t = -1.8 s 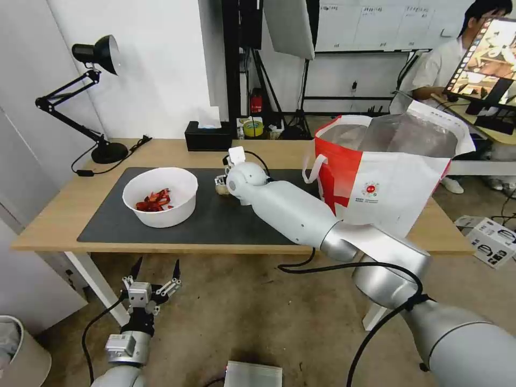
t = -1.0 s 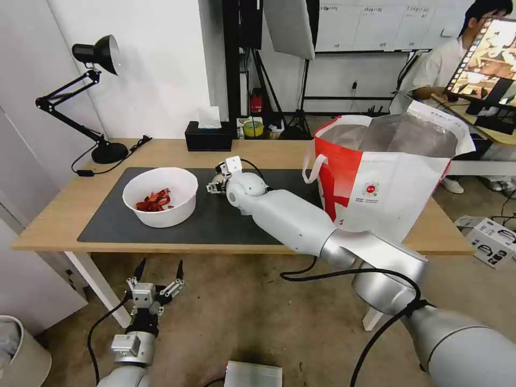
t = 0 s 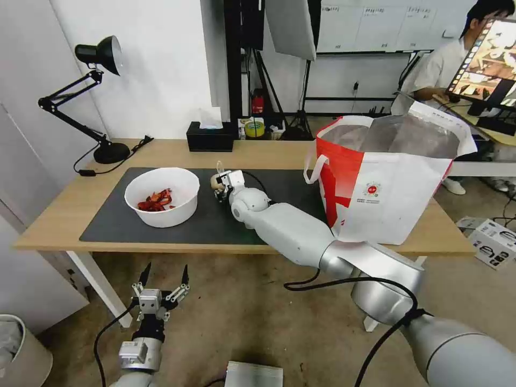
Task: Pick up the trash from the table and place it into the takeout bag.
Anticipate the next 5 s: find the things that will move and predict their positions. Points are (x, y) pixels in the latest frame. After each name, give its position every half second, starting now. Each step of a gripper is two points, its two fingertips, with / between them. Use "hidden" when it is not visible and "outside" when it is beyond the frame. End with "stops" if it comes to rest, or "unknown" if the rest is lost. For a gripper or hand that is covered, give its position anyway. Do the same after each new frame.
small tan piece of trash: (219, 180) (223, 176) (223, 175) (223, 172) (221, 167) hidden (310, 60) (368, 93) (380, 126) hidden hidden
robot's right gripper: (229, 189)/(217, 192) (226, 190)/(226, 190) (225, 187)/(225, 187) (223, 179)/(223, 179) (219, 162)/(219, 162) (232, 97)/(232, 97) (303, 51)/(303, 51) (378, 96)/(378, 96) (381, 130)/(376, 130) (391, 122)/(365, 118) (369, 103)/(322, 115)

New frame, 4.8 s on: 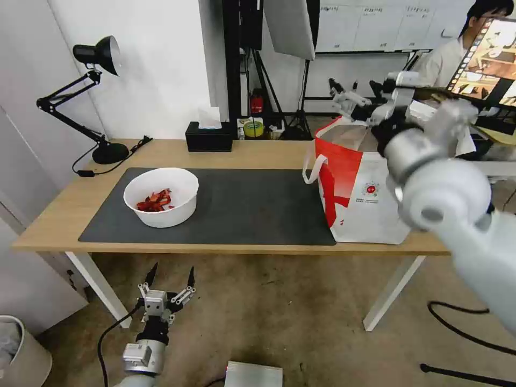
robot's left gripper: (156, 266)/(193, 269) (153, 265)/(191, 268) (152, 264)/(191, 267) (149, 263)/(188, 265) (145, 259)/(185, 259) (115, 220)/(154, 211) (106, 207)/(139, 194) (111, 205)/(141, 192) (121, 205)/(147, 196) (130, 204)/(140, 201) (139, 204)/(139, 204)
robot's right gripper: (371, 84)/(330, 83) (381, 161)/(333, 174) (407, 230)/(358, 231) (397, 265)/(352, 263) (395, 264)/(351, 262) (394, 254)/(350, 254) (388, 246)/(344, 247) (389, 242)/(345, 243) stops

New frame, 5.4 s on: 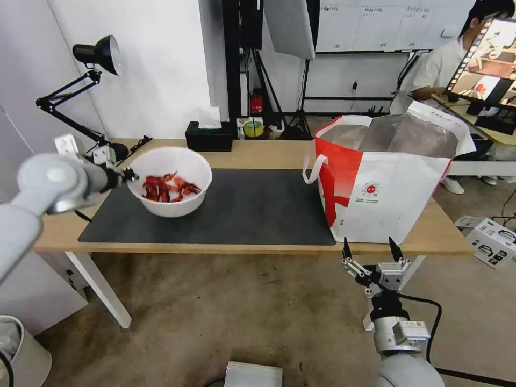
white bowl with red crayfish shells: (169, 181) (224, 137) (283, 98) (350, 91) (388, 101) (372, 122) (383, 125) (391, 132) (392, 141) hidden hidden
robot's left gripper: (138, 179)/(138, 179) (169, 130)/(170, 130) (250, 82)/(250, 82) (305, 73)/(305, 73) (345, 85)/(345, 85) (332, 110)/(332, 110) (347, 108)/(348, 108) (347, 115)/(347, 115) (349, 115)/(364, 115) (328, 39)/(369, 39) (258, 32)/(296, 53)
robot's right gripper: (389, 240)/(346, 240) (389, 237)/(346, 238) (393, 238)/(349, 238) (396, 237)/(351, 236) (397, 232)/(353, 231) (397, 232)/(353, 230) (397, 234)/(353, 232) (398, 235)/(353, 233) (398, 237)/(353, 235) (401, 235)/(356, 232) (420, 242)/(372, 238)

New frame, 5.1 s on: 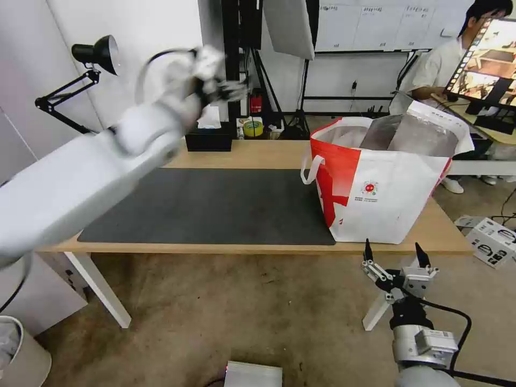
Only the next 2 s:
robot's left gripper: (224, 49)/(261, 71) (148, 120)/(186, 143) (126, 179)/(165, 192) (119, 233)/(159, 236) (121, 249)/(161, 250)
robot's right gripper: (418, 244)/(369, 241) (403, 251)/(357, 249) (398, 257)/(353, 256) (391, 262)/(347, 263) (389, 267)/(346, 266)

